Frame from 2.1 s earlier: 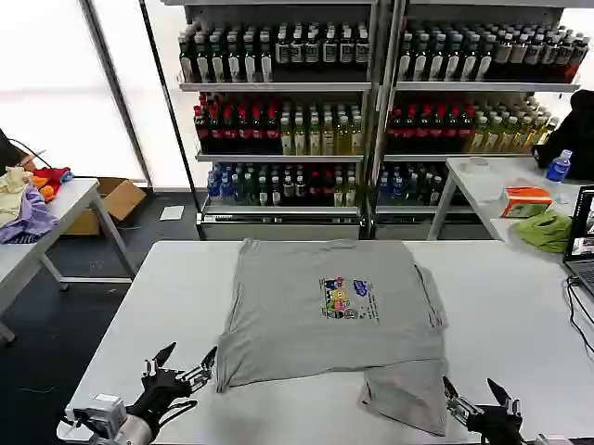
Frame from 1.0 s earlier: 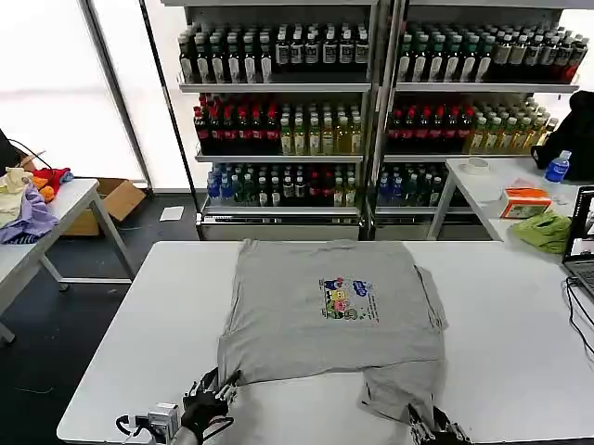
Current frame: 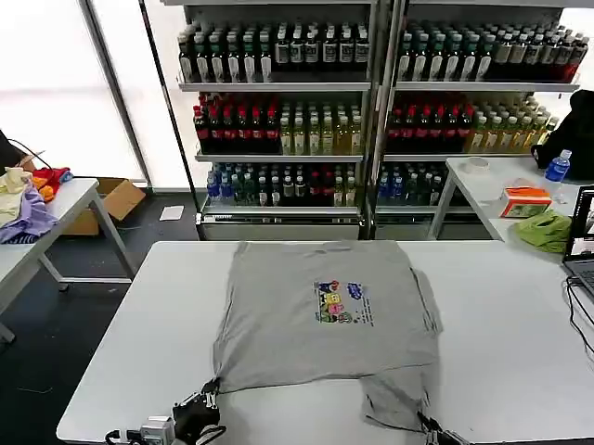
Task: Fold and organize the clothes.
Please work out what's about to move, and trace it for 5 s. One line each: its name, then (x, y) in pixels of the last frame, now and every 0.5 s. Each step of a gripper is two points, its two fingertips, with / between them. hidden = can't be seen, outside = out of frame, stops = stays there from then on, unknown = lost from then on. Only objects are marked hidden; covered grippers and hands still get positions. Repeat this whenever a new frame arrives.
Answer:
grey printed shirt: (329, 322) (317, 337) (317, 325) (317, 313) (317, 304) (316, 300) (316, 300) (316, 300) (317, 300) (318, 302) (318, 316)
robot's left gripper: (219, 378)/(219, 378) (202, 398)/(202, 398) (205, 368)/(205, 368) (217, 323)/(217, 324) (205, 302)/(234, 306) (195, 291)/(224, 295) (196, 319)/(227, 323) (217, 336)/(218, 336) (222, 339)/(222, 339) (224, 342)/(225, 342) (221, 360)/(221, 360)
robot's right gripper: (419, 416)/(419, 416) (412, 422)/(412, 422) (416, 358)/(416, 358) (414, 312)/(414, 312) (376, 291)/(406, 290) (383, 281)/(413, 280) (402, 311)/(434, 311) (412, 330)/(412, 330) (410, 336)/(410, 336) (412, 341)/(412, 341) (416, 371)/(416, 371)

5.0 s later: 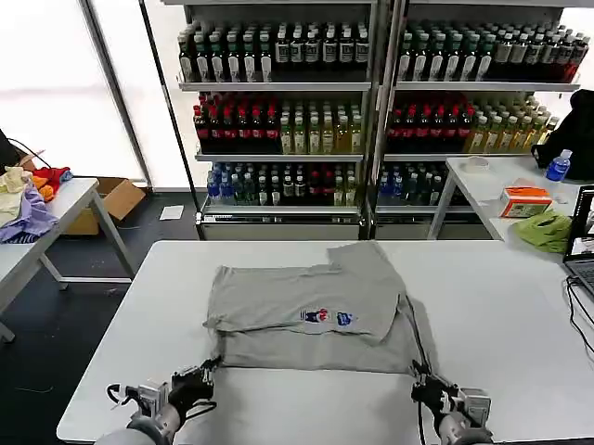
grey printed shirt: (318, 316) (316, 351) (314, 362) (314, 362) (314, 362) (314, 362) (314, 362) (311, 361) stops
robot's left gripper: (221, 360)/(221, 360) (190, 403)/(224, 412) (183, 407)/(218, 419) (162, 363)/(195, 375) (172, 322)/(201, 332) (188, 307)/(215, 315) (207, 308)/(208, 309) (212, 314)/(213, 314) (218, 306)/(218, 306) (212, 291)/(213, 291) (207, 292)/(207, 292)
robot's right gripper: (416, 371)/(416, 371) (411, 404)/(448, 404) (418, 389)/(457, 387) (415, 316)/(449, 310) (388, 277)/(416, 272) (373, 276)/(398, 272) (373, 277)/(373, 277) (365, 277)/(365, 277) (367, 277)/(367, 277) (379, 259)/(379, 259) (395, 276)/(395, 276)

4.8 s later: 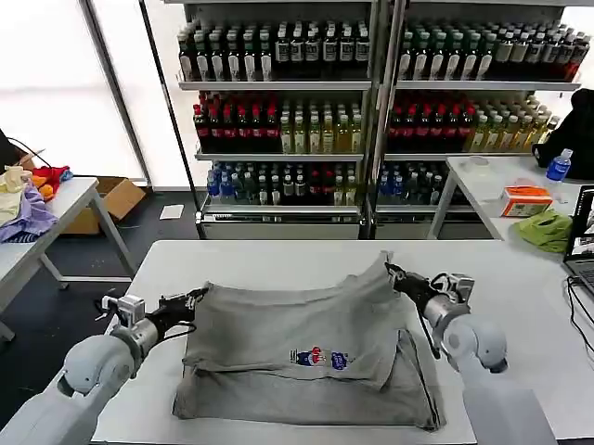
grey printed shirt: (309, 353) (308, 369) (307, 379) (307, 382) (307, 382) (307, 382) (303, 381) (299, 380) (258, 373) (178, 362) (209, 362)
robot's left gripper: (209, 289)/(209, 289) (200, 308)/(201, 309) (172, 349)/(203, 362) (141, 336)/(175, 346) (148, 357)/(185, 357) (171, 371)/(207, 367) (198, 379)/(198, 379) (204, 373)/(205, 373) (148, 343)/(148, 343) (68, 318)/(68, 318) (180, 309)/(181, 309)
robot's right gripper: (389, 264)/(389, 264) (404, 310)/(404, 310) (389, 355)/(422, 353) (414, 321)/(450, 317) (448, 309)/(489, 305) (446, 312)/(487, 308) (443, 311)/(483, 306) (443, 310)/(483, 306) (446, 308)/(486, 304) (447, 309)/(488, 306) (444, 315)/(484, 312)

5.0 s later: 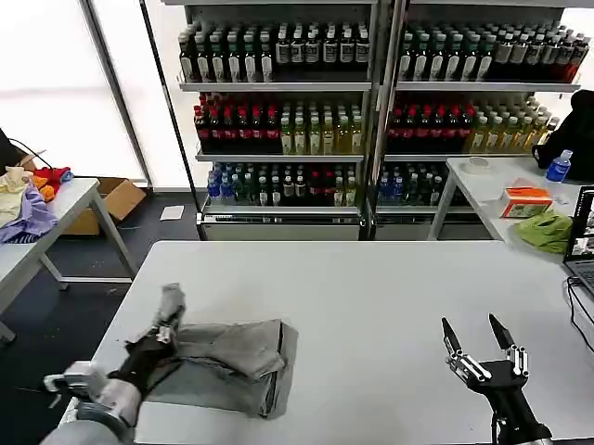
grey printed shirt: (209, 362) (217, 364) (226, 365) (233, 366) (233, 366) (233, 366) (228, 365) (191, 359) (97, 321) (167, 333) (236, 345)
robot's left gripper: (180, 309)/(181, 309) (245, 341)/(276, 341) (266, 341)/(297, 341) (208, 319)/(241, 318) (180, 338)/(213, 338) (188, 354)/(189, 353) (187, 355)/(188, 355) (150, 333)/(151, 332) (78, 282)/(79, 282) (170, 321)/(171, 321) (278, 322)/(310, 323)
robot's right gripper: (444, 315)/(484, 312) (444, 320)/(485, 318) (444, 321)/(484, 318) (435, 320)/(475, 317) (434, 322)/(473, 319) (435, 322)/(474, 320) (436, 321)/(476, 319) (440, 320)/(479, 318) (448, 317)/(487, 317) (463, 313)/(504, 314) (439, 326)/(478, 326)

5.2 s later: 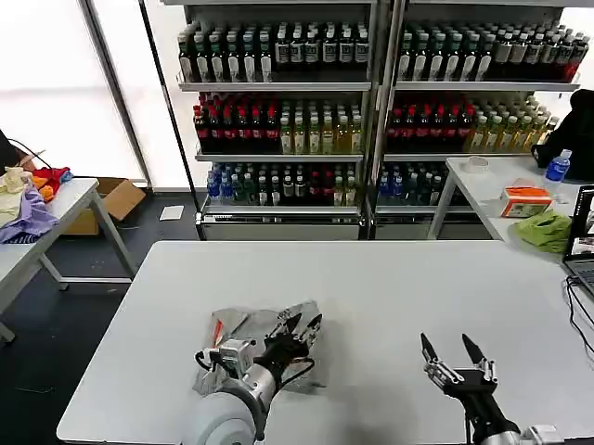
grey printed shirt: (264, 350) (269, 351) (270, 351) (300, 350) (345, 344) (353, 344) stops
robot's left gripper: (296, 317)/(328, 318) (256, 283)/(288, 283) (214, 285)/(246, 281) (207, 290)/(238, 285) (205, 292)/(236, 288) (194, 289)/(226, 285) (195, 295)/(227, 292) (190, 296)/(223, 293) (172, 295)/(207, 296) (155, 294)/(192, 299) (148, 298)/(185, 305)
robot's right gripper: (421, 330)/(457, 331) (344, 337)/(373, 338) (300, 348)/(300, 348) (349, 341)/(349, 341) (391, 330)/(418, 333) (384, 304)/(416, 301) (347, 327)/(377, 321) (398, 296)/(433, 293) (454, 301)/(493, 301) (471, 323)/(512, 325) (484, 327)/(526, 330)

